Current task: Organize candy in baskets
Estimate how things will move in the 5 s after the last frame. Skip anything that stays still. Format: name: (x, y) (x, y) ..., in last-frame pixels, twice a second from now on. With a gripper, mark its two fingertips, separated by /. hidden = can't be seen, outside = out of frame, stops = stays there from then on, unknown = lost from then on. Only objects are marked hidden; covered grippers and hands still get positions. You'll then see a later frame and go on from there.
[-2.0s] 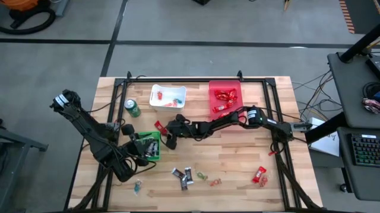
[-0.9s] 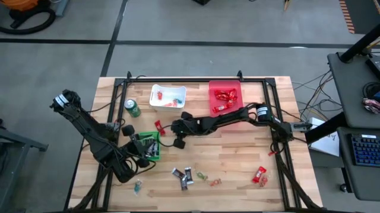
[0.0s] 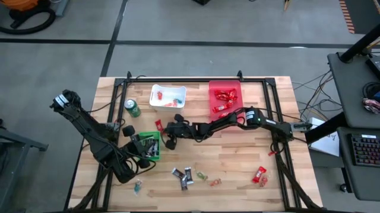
red wrapped candy bar: (160, 127) (158, 127) (159, 127) (159, 127) (159, 127) (161, 127) (170, 131) (180, 135) (185, 137) hidden (184, 131)
robot's right gripper: (163, 129)/(163, 129) (168, 127)/(168, 127) (162, 122)/(162, 122) (159, 121)/(159, 121) (157, 122)/(157, 122) (161, 125)/(161, 125) (179, 129)/(179, 129) (192, 128)/(192, 128) (186, 134)/(185, 129) stops

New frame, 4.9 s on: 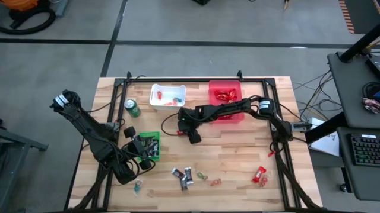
red wrapped candy bar: (184, 131) (185, 130) (186, 128) hidden hidden hidden (222, 112) stops
robot's left gripper: (155, 137)/(157, 142) (155, 137)/(157, 142) (155, 137)/(157, 142) (155, 137)/(157, 142) (155, 137)/(158, 142) (161, 154)/(162, 160) (167, 165)/(166, 171) (175, 173)/(174, 178) (180, 175)/(177, 183) (182, 172)/(178, 181) (179, 178)/(178, 180)
robot's right gripper: (186, 134)/(184, 129) (184, 133)/(184, 132) (185, 131)/(185, 130) (210, 111)/(210, 110) (222, 106)/(223, 103) (212, 113)/(214, 110) (209, 141)/(209, 136) (207, 154)/(207, 150) stops

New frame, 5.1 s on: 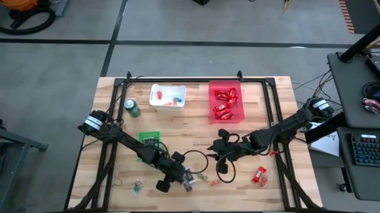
red wrapped candy bar: (259, 175) (259, 175) (259, 175) (259, 175) (259, 175) (259, 175) hidden hidden hidden (237, 160) hidden
brown and silver chocolate bar: hidden hidden (166, 155) (154, 146) hidden hidden hidden hidden hidden hidden hidden
robot's left gripper: (180, 179)/(179, 180) (181, 176)/(181, 177) (162, 151)/(162, 151) (150, 136)/(150, 136) (149, 135)/(151, 140) (170, 150)/(170, 156) (172, 148)/(172, 153) (172, 146)/(172, 152) (173, 146)/(173, 152) stops
robot's right gripper: (207, 155)/(207, 150) (204, 156)/(204, 152) (204, 156)/(204, 151) (203, 154)/(204, 149) (203, 154)/(204, 150) (224, 169)/(226, 166) (260, 173)/(263, 171) (262, 179)/(262, 174) (259, 175)/(259, 172) (247, 166)/(247, 166) (228, 138)/(228, 138)

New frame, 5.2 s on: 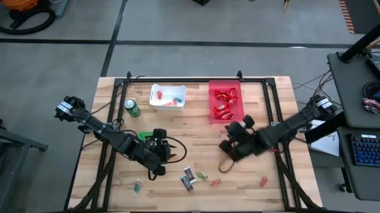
red wrapped candy bar: hidden (226, 151) hidden hidden hidden hidden (216, 86) (217, 91) stops
robot's left gripper: (176, 148)/(176, 154) (176, 149)/(175, 155) (175, 149)/(175, 155) (176, 149)/(176, 155) (176, 147)/(176, 153) (176, 149)/(176, 155) (175, 150)/(176, 156) (170, 162)/(170, 167) (142, 179)/(145, 183) (133, 180)/(137, 184) (137, 184)/(139, 188)
robot's right gripper: (226, 127)/(226, 127) (225, 144)/(228, 141) (225, 152)/(231, 146) (222, 151)/(224, 149) (217, 148)/(218, 148) (214, 96)/(215, 96) (222, 88)/(224, 85) (215, 97)/(218, 93) (204, 115)/(206, 110) (202, 120)/(204, 115) (202, 121)/(203, 115)

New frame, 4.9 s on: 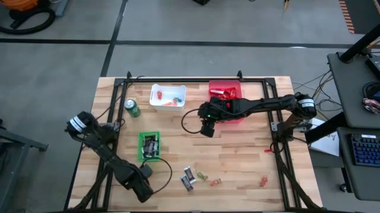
robot's left gripper: (136, 184)/(139, 188) (135, 189)/(135, 189) (147, 188)/(147, 189) (166, 128)/(166, 128) (162, 91)/(162, 91) (162, 91)/(163, 93) (165, 94)/(168, 99) (181, 125)/(181, 130) (185, 144)/(185, 150) (186, 152)/(186, 158) (188, 153)/(187, 160)
robot's right gripper: (202, 120)/(203, 115) (202, 122)/(203, 116) (205, 124)/(207, 119) (204, 133)/(205, 127) (200, 124)/(202, 118) (200, 123)/(202, 118) (204, 150)/(204, 145) (244, 178)/(248, 174) (269, 186)/(274, 183) (262, 180)/(267, 177) (256, 174)/(258, 172)

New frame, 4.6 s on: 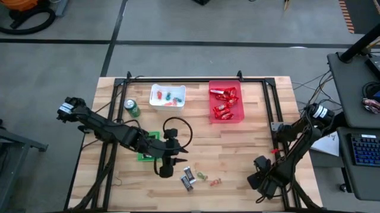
pink wrapped hard candy: hidden hidden (236, 153) (212, 119) (189, 95) (178, 100) (174, 102) stops
robot's left gripper: (187, 153)/(187, 160) (188, 153)/(187, 160) (186, 156)/(185, 163) (169, 149)/(169, 155) (163, 150)/(162, 156) (162, 149)/(162, 155) (165, 153)/(166, 160) (177, 161)/(176, 168) (189, 180)/(186, 185) (189, 178)/(185, 183) (190, 175)/(186, 180)
robot's right gripper: (260, 178)/(265, 176) (255, 171)/(255, 171) (239, 156)/(239, 156) (212, 119)/(212, 119) (191, 92)/(191, 92) (180, 91)/(181, 91) (181, 106)/(181, 104) (193, 135)/(193, 133) (201, 155)/(201, 153) (204, 165)/(203, 162) (203, 164)/(203, 162)

